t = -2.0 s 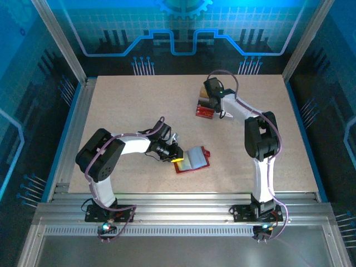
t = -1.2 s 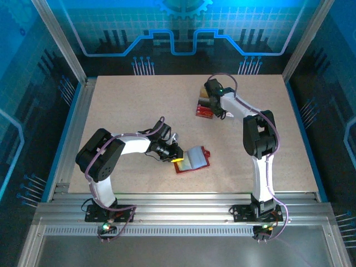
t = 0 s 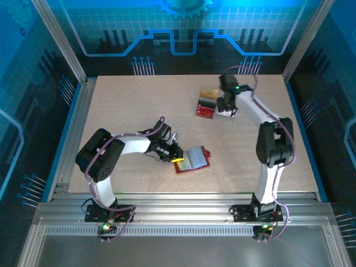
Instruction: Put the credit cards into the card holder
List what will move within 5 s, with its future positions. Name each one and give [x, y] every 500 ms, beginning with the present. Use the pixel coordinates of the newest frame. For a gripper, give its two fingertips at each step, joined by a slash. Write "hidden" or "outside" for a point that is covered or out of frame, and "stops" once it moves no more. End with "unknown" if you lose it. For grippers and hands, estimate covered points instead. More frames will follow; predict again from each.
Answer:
clear plastic card stand with cards: [217, 104] [217, 104] [216, 103] [216, 102] [216, 102] [216, 102] [216, 102] [203, 109] [192, 112] stops
pale pink credit card: [226, 110] [226, 110] [225, 109] [226, 107] [226, 106] [226, 106] [226, 106] [210, 116] [196, 122] [194, 123] hidden
robot's right gripper: [222, 108]/[232, 106] [242, 104]/[243, 104] [239, 103]/[240, 104] [238, 98]/[239, 100] [238, 94]/[239, 95] [235, 91]/[236, 92] [231, 93]/[231, 94] [222, 107]/[222, 108] [210, 114]/[214, 117] [190, 106]/[206, 104] [192, 119]/[205, 113]

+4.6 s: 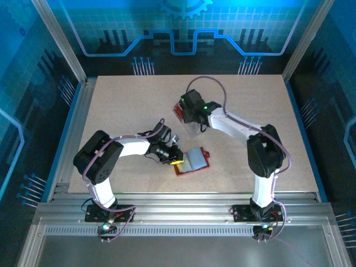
pale pink credit card: [194, 123] hidden hidden hidden hidden hidden hidden [192, 126] [190, 142] [189, 152] [189, 152]
robot's right gripper: [189, 114]/[204, 110] [192, 119]/[205, 113] [194, 121]/[203, 116] [196, 117]/[203, 113] [197, 117]/[200, 115] [197, 116]/[197, 116] [193, 118]/[193, 118] [191, 114]/[191, 114] [191, 138]/[191, 138] [191, 148]/[191, 148] [191, 148]/[191, 148]

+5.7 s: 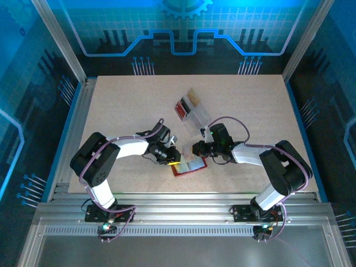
pale pink credit card: [189, 153] [189, 153] [188, 154] [188, 154] [188, 156] [188, 160] [189, 162] stops
robot's left gripper: [177, 162]/[180, 162] [177, 162]/[180, 162] [177, 162]/[180, 162] [177, 162]/[180, 162] [177, 163]/[180, 162] [177, 162]/[182, 161] [175, 162]/[177, 161] [174, 167]/[174, 167] stops
robot's right gripper: [192, 150]/[192, 150] [192, 150]/[192, 150] [194, 150]/[194, 150] [191, 151]/[191, 151] [191, 154]/[191, 154] [192, 156]/[192, 156] [191, 158]/[191, 158] stops

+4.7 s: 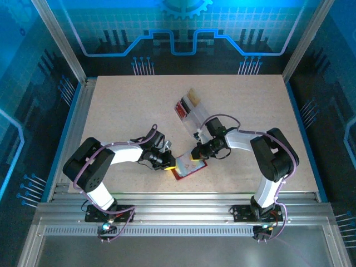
pale pink credit card: [190, 163] [189, 163] [187, 164] [186, 164] [186, 163] [186, 163] [185, 163] [183, 163] [182, 163] stops
robot's left gripper: [174, 167]/[175, 166] [174, 167]/[175, 166] [174, 166]/[175, 166] [171, 166]/[174, 165] [172, 157]/[172, 157] stops
robot's right gripper: [192, 159]/[192, 159] [190, 159]/[190, 159] [188, 161]/[188, 161] [185, 162]/[185, 162] [188, 161]/[188, 161] [189, 160]/[189, 160] [187, 160]/[187, 160] [186, 160]/[186, 160] [183, 161]/[187, 161] [180, 161]/[186, 161] [180, 161]/[186, 161]

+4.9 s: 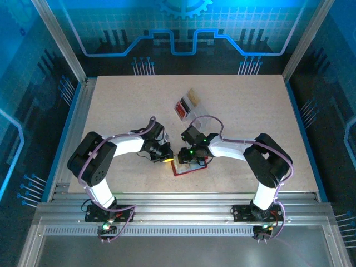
red card holder wallet: [189, 162] [179, 165] [175, 164] [178, 164] [183, 162] [187, 160] [189, 161] stops
pale pink credit card: [182, 163] [174, 166] [171, 166] [174, 165] [180, 163] [184, 161] stops
robot's left gripper: [172, 159]/[172, 159] [170, 155]/[170, 155] [162, 164]/[163, 164] [163, 165]/[164, 165] [169, 163]/[170, 162] [168, 161]/[168, 160] [169, 162]/[169, 162] [171, 157]/[171, 157] [173, 160]/[173, 160] stops
robot's right gripper: [180, 161]/[186, 161] [170, 163]/[177, 162] [169, 161]/[175, 161] [173, 159]/[180, 159] [182, 157]/[188, 158] [185, 156]/[191, 157] [187, 158]/[194, 159] [187, 160]/[194, 159] [185, 160]/[192, 159] [183, 160]/[190, 159] [181, 161]/[190, 160]

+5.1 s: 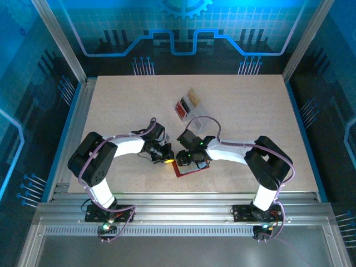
robot's left gripper: [173, 160]/[173, 160] [175, 160]/[175, 160] [175, 160]/[175, 160] [175, 159]/[175, 159] [175, 159]/[175, 159] [176, 160]/[176, 160] [176, 160]/[176, 160] [176, 160]/[176, 160] [176, 160]/[176, 160] [178, 159]/[178, 159] [180, 159]/[180, 159]
robot's right gripper: [181, 162]/[190, 160] [181, 161]/[192, 159] [181, 161]/[193, 159] [180, 161]/[192, 159] [182, 161]/[193, 159] [182, 161]/[192, 159] [180, 162]/[191, 160] [179, 163]/[190, 160] [178, 163]/[191, 160] [178, 162]/[191, 156] [181, 159]/[195, 154]

